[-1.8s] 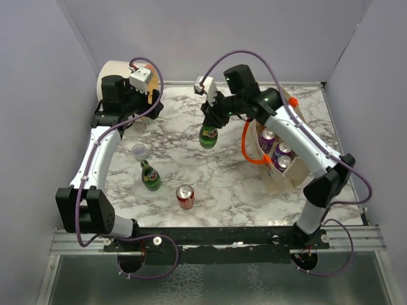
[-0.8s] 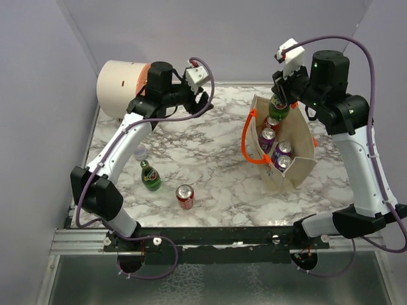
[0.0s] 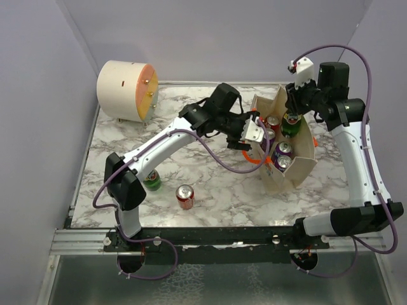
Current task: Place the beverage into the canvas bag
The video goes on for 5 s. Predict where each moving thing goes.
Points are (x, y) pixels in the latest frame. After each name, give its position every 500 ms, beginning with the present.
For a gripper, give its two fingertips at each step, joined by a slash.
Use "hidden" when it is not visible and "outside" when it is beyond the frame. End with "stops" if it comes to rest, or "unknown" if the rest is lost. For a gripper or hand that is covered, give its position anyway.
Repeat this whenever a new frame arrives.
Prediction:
green glass bottle: (291, 123) (284, 126) (286, 124) (286, 126) (284, 128) (282, 131) (279, 136) stops
robot's left gripper: (258, 130)/(252, 149) (269, 143)/(261, 156) (266, 149)/(263, 154) (265, 152)/(264, 153) stops
robot's right gripper: (287, 103)/(293, 100) (281, 108)/(286, 104) (283, 106)/(289, 103) (283, 108)/(288, 104) (281, 113)/(286, 109) (280, 119)/(285, 116) (279, 126)/(284, 123) (279, 128)/(284, 124) (279, 129)/(284, 125) (278, 131)/(284, 126) (277, 129)/(287, 120)

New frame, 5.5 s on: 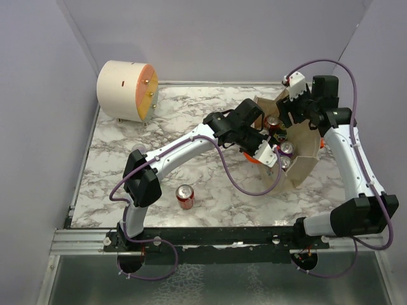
robot's left gripper: (266, 153)/(266, 153) (271, 151)/(268, 156) (274, 143)/(267, 159) (280, 123)/(277, 146) (284, 110)/(292, 129) (282, 109)/(292, 125) (283, 116)/(290, 128) (285, 120)/(289, 126) stops
robot's right gripper: (280, 117)/(295, 107) (301, 110)/(319, 103) (306, 120)/(322, 115) (305, 126)/(316, 122) (303, 127)/(309, 126) (303, 128)/(307, 127) (304, 130)/(307, 129) (304, 130)/(306, 129) (303, 130)/(305, 129) (303, 128)/(304, 127) (304, 126)/(305, 126)

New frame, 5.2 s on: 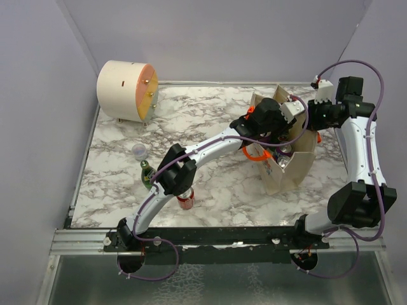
robot's left gripper: (287, 121)/(291, 126) (288, 121)/(291, 127) (288, 121)/(292, 127) (288, 121)/(292, 127) (286, 122)/(293, 132) (284, 112)/(294, 127) (267, 88)/(274, 110) (217, 133)/(218, 156) (149, 125)/(165, 141) (130, 144)/(149, 154) (140, 157)/(152, 165)
robot's right gripper: (304, 126)/(305, 126) (303, 125)/(304, 125) (302, 126)/(305, 126) (298, 129)/(305, 127) (298, 125)/(306, 122) (300, 114)/(309, 111) (293, 107)/(303, 102) (261, 114)/(270, 103) (249, 116)/(258, 103) (249, 116)/(259, 103) (250, 119)/(260, 106)

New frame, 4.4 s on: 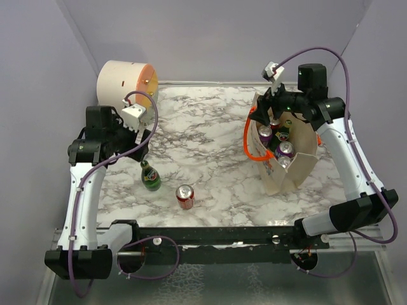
green glass bottle: (150, 177) (150, 177) (150, 177) (150, 177) (176, 139) (220, 107) (259, 111) (258, 114) (231, 142) (235, 168) (238, 174)
robot's left gripper: (129, 139)/(148, 150) (137, 155)/(151, 163) (144, 161)/(152, 168) (147, 162)/(152, 167) (162, 112)/(167, 116) (226, 81)/(230, 88) (275, 87)/(278, 95) (269, 85)/(273, 93) (242, 126)/(244, 133) (243, 159)/(244, 165) (245, 164)/(245, 171)
robot's right gripper: (249, 116)/(259, 102) (249, 118)/(260, 105) (251, 120)/(261, 107) (253, 120)/(264, 107) (276, 115)/(290, 106) (296, 121)/(312, 114) (297, 129)/(313, 123) (293, 118)/(306, 111) (285, 109)/(296, 101) (283, 111)/(294, 102) (282, 114)/(293, 105)

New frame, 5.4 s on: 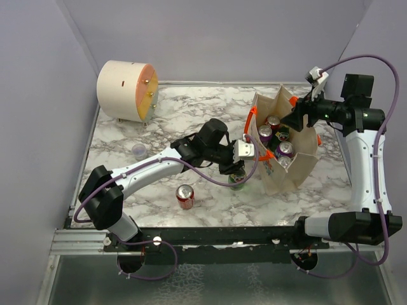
green glass bottle: (237, 177) (235, 179) (235, 179) (235, 179) (235, 179) (235, 179) (237, 179) (233, 146) (269, 119) (297, 128) (289, 133)
robot's left gripper: (245, 165)/(245, 172) (244, 166)/(244, 174) (249, 141)/(249, 166) (165, 99)/(183, 112) (160, 101)/(178, 113) (160, 101)/(178, 113) (163, 102)/(180, 113) (170, 97)/(186, 108) (190, 96)/(203, 109) (242, 103)/(245, 125) (274, 144)/(265, 165)
robot's right gripper: (281, 119)/(292, 109) (279, 123)/(289, 112) (274, 127)/(282, 115) (246, 146)/(250, 128) (239, 172)/(238, 153) (236, 175)/(234, 164) (236, 172)/(236, 165) (236, 141)/(237, 134) (264, 105)/(269, 98) (295, 110)/(302, 105) (290, 114)/(297, 110)

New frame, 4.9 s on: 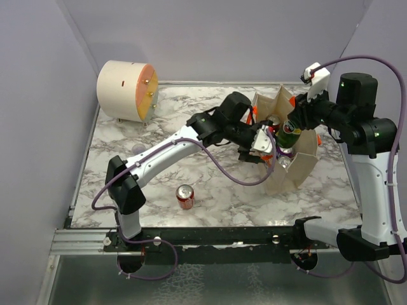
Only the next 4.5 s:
green glass bottle: (289, 132) (287, 137) (285, 136) (282, 135) (281, 135) (280, 140) (278, 148) (276, 151) (274, 153) hidden
robot's left gripper: (273, 140)/(265, 161) (275, 156)/(267, 171) (273, 160)/(269, 167) (270, 165)/(269, 166) (267, 170)/(266, 170) (269, 182)/(269, 182) (271, 181)/(270, 182) (272, 180)/(272, 181) (271, 180)/(271, 181) (273, 176)/(273, 177)
robot's right gripper: (290, 114)/(297, 109) (285, 120)/(292, 115) (282, 124)/(288, 119) (280, 121)/(285, 116) (280, 119)/(285, 114) (278, 124)/(283, 119) (276, 135)/(280, 130) (270, 137)/(275, 133) (269, 144)/(273, 139) (269, 148)/(273, 143)

